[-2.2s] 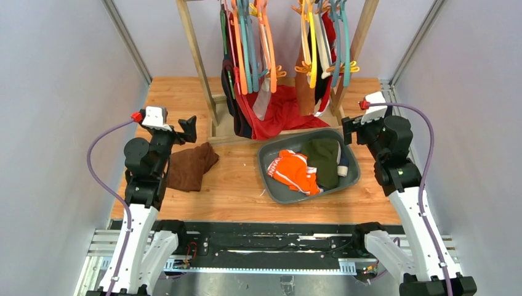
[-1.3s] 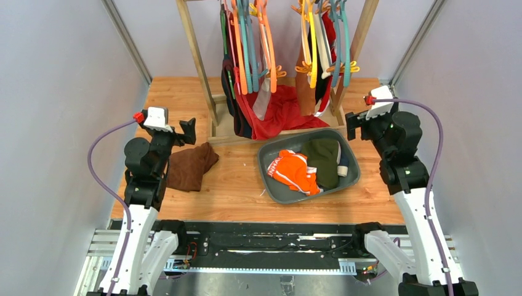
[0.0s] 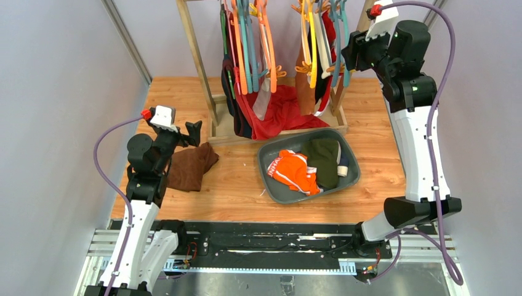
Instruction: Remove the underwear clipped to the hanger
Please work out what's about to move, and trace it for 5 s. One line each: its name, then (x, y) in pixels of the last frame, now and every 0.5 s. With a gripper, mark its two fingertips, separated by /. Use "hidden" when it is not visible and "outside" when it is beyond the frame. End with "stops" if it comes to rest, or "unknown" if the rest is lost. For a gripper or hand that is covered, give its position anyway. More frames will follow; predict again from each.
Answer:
teal clip hanger: (343, 39) (347, 38) (354, 35) (368, 37) (374, 54) (379, 78) (368, 108) (341, 138) (306, 143) (285, 151) (279, 162)
red underwear with white trim: (329, 64) (331, 63) (337, 59) (348, 58) (356, 78) (364, 108) (360, 138) (343, 166) (311, 173) (293, 180) (288, 186)
robot's left gripper: (173, 113)/(200, 120) (174, 113)/(200, 120) (174, 113)/(200, 120) (173, 113)/(199, 120) (171, 113)/(198, 120) (174, 111)/(201, 121) (182, 110)/(207, 123) (191, 115)/(213, 132) (201, 121)/(217, 142) (199, 115)/(213, 139) (216, 127)/(225, 152)
robot's right gripper: (342, 50)/(357, 45) (344, 47)/(352, 45) (351, 42)/(353, 42) (365, 38)/(368, 37) (379, 65)/(383, 65) (388, 103)/(391, 102) (396, 137)/(400, 136) (364, 165)/(366, 163) (332, 162)/(333, 159) (320, 162)/(320, 159) (313, 168)/(313, 165)

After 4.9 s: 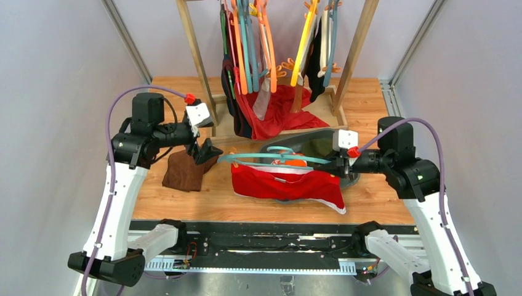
teal clip hanger: (279, 160) (280, 171) (280, 175) (281, 179) (280, 179) (279, 179) (278, 176) (276, 168) (276, 164) (277, 160) (273, 157)
red underwear with white trim: (288, 185) (287, 188) (288, 190) (288, 191) (287, 191) (286, 191) (287, 191) (293, 194) stops
robot's left gripper: (213, 125)/(223, 151) (223, 136)/(230, 160) (230, 148)/(234, 170) (234, 155)/(237, 175) (235, 159)/(238, 175) (236, 161)/(238, 173) (236, 163)/(237, 171) (236, 160)/(237, 166) (231, 149)/(235, 166) (222, 130)/(230, 157) (221, 126)/(229, 156)
robot's right gripper: (313, 167)/(314, 164) (313, 174)/(313, 171) (313, 175)/(313, 172) (313, 177)/(313, 175) (312, 177)/(312, 174) (312, 178)/(312, 175) (311, 176)/(311, 173) (308, 168)/(308, 165) (310, 168)/(310, 165) (309, 168)/(309, 165) (305, 162)/(305, 159)

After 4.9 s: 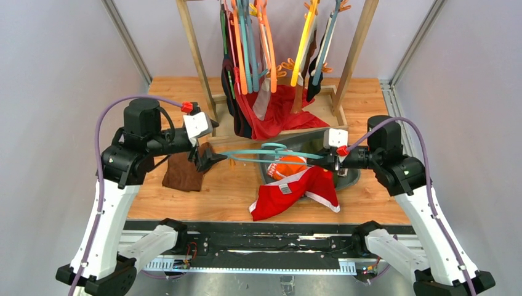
teal clip hanger: (274, 156) (271, 158) (268, 159) (265, 160) (259, 155) (235, 133) (229, 144) (249, 165) (251, 165) (248, 168) (245, 171)
red underwear with white trim: (294, 193) (293, 194) (292, 195) (291, 195) (285, 194) (270, 172) (256, 182) (259, 192) stops
robot's left gripper: (219, 126)/(227, 156) (231, 135)/(235, 164) (238, 150)/(239, 164) (239, 158)/(239, 160) (227, 151)/(227, 153) (196, 127)/(196, 130) (196, 133)/(196, 135) (221, 148)/(221, 150) (224, 148)/(224, 149) (225, 151)/(225, 152) (227, 153)/(227, 154)
robot's right gripper: (307, 161)/(307, 159) (299, 162)/(299, 159) (296, 163)/(296, 160) (297, 165)/(297, 163) (301, 174)/(302, 156) (306, 158)/(313, 135) (304, 148)/(313, 129) (297, 152)/(305, 138) (291, 160)/(295, 150) (289, 172)/(290, 163) (285, 180)/(285, 172)

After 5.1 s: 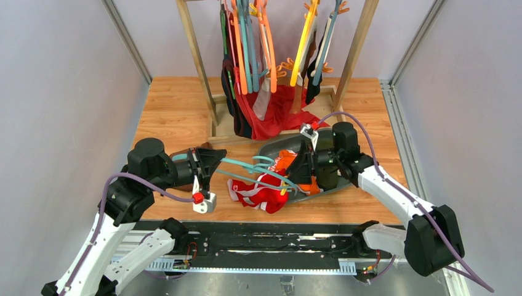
teal clip hanger: (245, 172) (245, 173) (245, 175) (245, 172) (246, 172) (251, 168) (257, 162) (257, 161) (261, 159) (271, 156) (304, 154)
robot's left gripper: (227, 153)/(227, 154) (227, 154)/(227, 156) (228, 156)/(227, 157) (227, 153)/(227, 155) (227, 154)/(227, 156) (228, 150)/(228, 152) (230, 147)/(231, 149) (231, 148)/(232, 150) (231, 147)/(232, 149) (225, 133)/(233, 158) (211, 117)/(228, 144)
robot's right gripper: (285, 181)/(284, 173) (285, 185)/(284, 180) (285, 184)/(284, 180) (285, 186)/(284, 182) (286, 180)/(285, 166) (294, 169)/(294, 151) (293, 168)/(295, 154) (291, 168)/(292, 161) (291, 168)/(291, 166) (304, 166)/(305, 164) (338, 166)/(339, 164)

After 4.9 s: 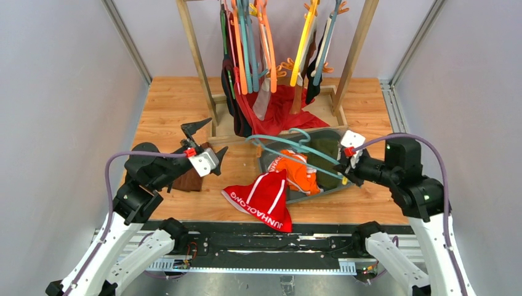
teal clip hanger: (299, 155) (342, 150) (359, 130) (367, 94) (369, 65) (369, 46) (363, 35) (360, 30) (358, 29) (355, 30) (353, 35)
robot's right gripper: (333, 166)/(334, 163) (365, 166)/(368, 164) (382, 146)/(385, 145) (385, 111)/(388, 110) (385, 84)/(388, 83) (383, 66)/(387, 65) (370, 51)/(373, 50) (372, 40)/(375, 39) (368, 39)/(371, 38) (361, 46)/(364, 45) (357, 57)/(381, 49)

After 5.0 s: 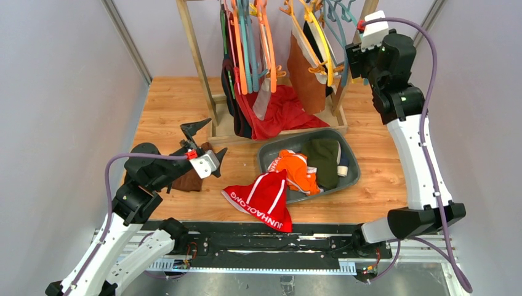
red underwear with white trim: (261, 200) (261, 200) (261, 200) (261, 200) (262, 200) (263, 192) (259, 182) (280, 172) (305, 161) (304, 168) (303, 169)
robot's left gripper: (212, 119)/(227, 147) (220, 131)/(230, 160) (230, 156)/(232, 183) (235, 177)/(231, 201) (236, 192)/(235, 194) (244, 167)/(244, 168) (256, 161)/(256, 161) (254, 148)/(256, 167) (247, 136)/(252, 164) (242, 135)/(248, 163) (238, 133)/(245, 163)
robot's right gripper: (357, 57)/(381, 49) (365, 72)/(391, 63) (350, 131)/(368, 114) (321, 176)/(326, 161) (306, 181)/(308, 169) (283, 178)/(282, 161) (267, 181)/(264, 167) (287, 152)/(287, 151) (307, 144)/(307, 144) (291, 170)/(291, 169) (291, 171)/(295, 156)

